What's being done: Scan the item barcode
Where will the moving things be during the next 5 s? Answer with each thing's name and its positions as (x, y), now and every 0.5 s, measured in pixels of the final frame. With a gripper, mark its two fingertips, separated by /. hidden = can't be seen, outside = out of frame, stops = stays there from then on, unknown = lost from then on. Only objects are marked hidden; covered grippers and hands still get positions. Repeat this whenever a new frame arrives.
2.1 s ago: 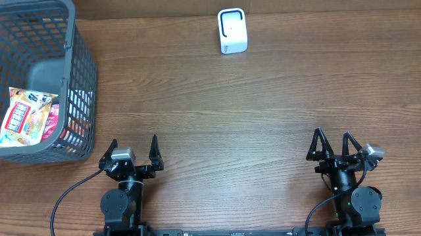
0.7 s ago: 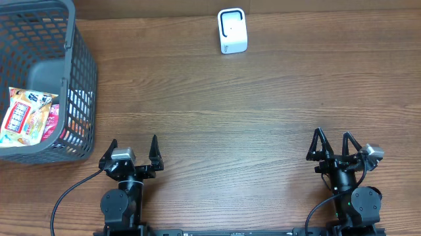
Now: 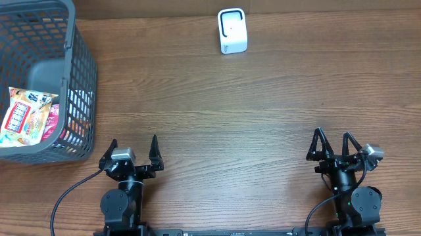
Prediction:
robot's left gripper: (118, 141)/(152, 137) (118, 141)/(152, 137) (118, 141)/(152, 137) (120, 139)/(153, 135) (112, 126)/(150, 130) (133, 39)/(172, 55) (151, 41)/(189, 59) (151, 42)/(189, 59) (157, 62)/(191, 75) (166, 54)/(198, 72) (140, 46)/(180, 60)

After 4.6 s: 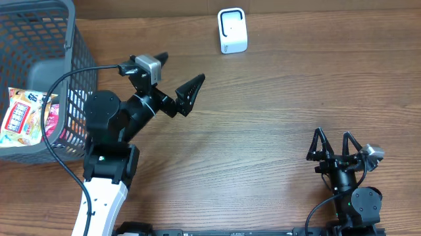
yellow and white snack bag: (25, 117) (25, 117) (25, 117) (25, 117) (25, 117) (25, 117) (25, 117) (22, 116) (22, 112) (23, 108) (16, 104)
robot's left gripper: (168, 57)/(199, 74) (127, 38)/(171, 53) outside outside/(5, 68) (0, 112)/(29, 93) (13, 123)/(47, 109) (25, 122)/(53, 111) (45, 121)/(45, 120) (10, 108)/(36, 96) (22, 127)/(52, 111) (28, 110)/(29, 110)

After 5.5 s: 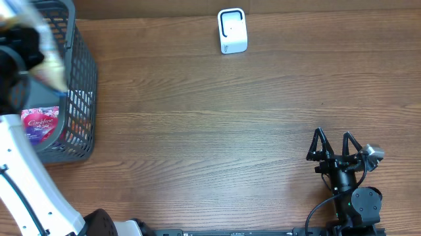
yellow and white snack bag: (36, 45) (190, 92) (231, 111) (243, 124) (255, 136) (255, 136) (255, 136) (255, 136) (255, 136) (255, 136) (263, 134)
pink and purple Carefree pack: (41, 127) (41, 127) (41, 127) (41, 127) (41, 127) (41, 125) (41, 124) hidden (49, 39) (185, 97) (221, 124)
small orange tissue pack: (78, 130) (78, 130) (78, 130) (78, 130) (78, 130) (78, 125) (77, 120) stops
robot's left gripper: (44, 37)/(44, 37) (213, 90)/(214, 90) (212, 114)/(243, 115) (141, 30)/(178, 22) outside/(2, 57) (22, 123)/(46, 98) (48, 129)/(67, 112) (49, 95)/(50, 94) (36, 36)/(37, 35) (210, 95)/(211, 95) (216, 121)/(238, 125)

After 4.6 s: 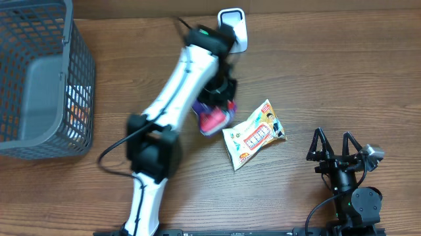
yellow and white snack bag: (255, 136) (264, 133) stops
pink and purple Carefree pack: (214, 114) (222, 127) stops
small orange tissue pack: (77, 117) (77, 117) (77, 117) (77, 117) (77, 117) (77, 117) (86, 105) (108, 76) (131, 48) (180, 86) (184, 115)
robot's left gripper: (221, 109)/(222, 109) (212, 105)/(237, 108) (93, 50)/(136, 40) outside/(30, 64) (23, 118)/(51, 94) (40, 135)/(64, 111) (77, 119)/(83, 115) (49, 97)/(50, 97) (58, 36)/(58, 36) (197, 85)/(198, 85) (179, 110)/(181, 110)

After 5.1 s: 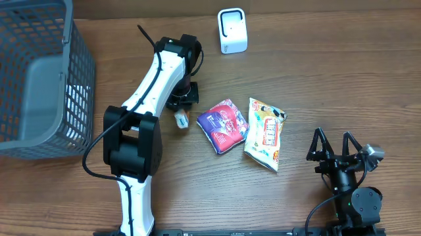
small orange tissue pack: (182, 118) (176, 126) (174, 126) (172, 126) (172, 127) (172, 127) (172, 127) (172, 127) (172, 127) (176, 129) (183, 133)
white tube with gold cap: (78, 107) (78, 107) (78, 107) (78, 107) (78, 107) (78, 107) (78, 107) (50, 94) (23, 81) (52, 84) (118, 97)
robot's left gripper: (177, 111)/(184, 111) (159, 83)/(185, 80) (32, 47)/(77, 26) outside/(20, 89) (42, 126)/(62, 107) (66, 122)/(85, 107) (76, 122)/(85, 115) (75, 118)/(75, 118) (14, 77)/(14, 77) (83, 43)/(83, 43) (201, 84)/(201, 84)

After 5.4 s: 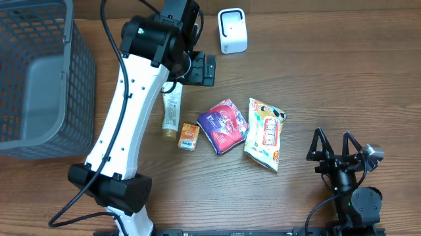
robot's left gripper: (171, 78)/(208, 78) (178, 99)/(212, 99) (179, 99)/(213, 98) (179, 99)/(213, 98) (179, 99)/(213, 98) (179, 99)/(213, 98) (179, 99)/(213, 98) (180, 97)/(214, 96) (163, 88)/(198, 80) (139, 116)/(170, 103) (127, 113)/(157, 98)

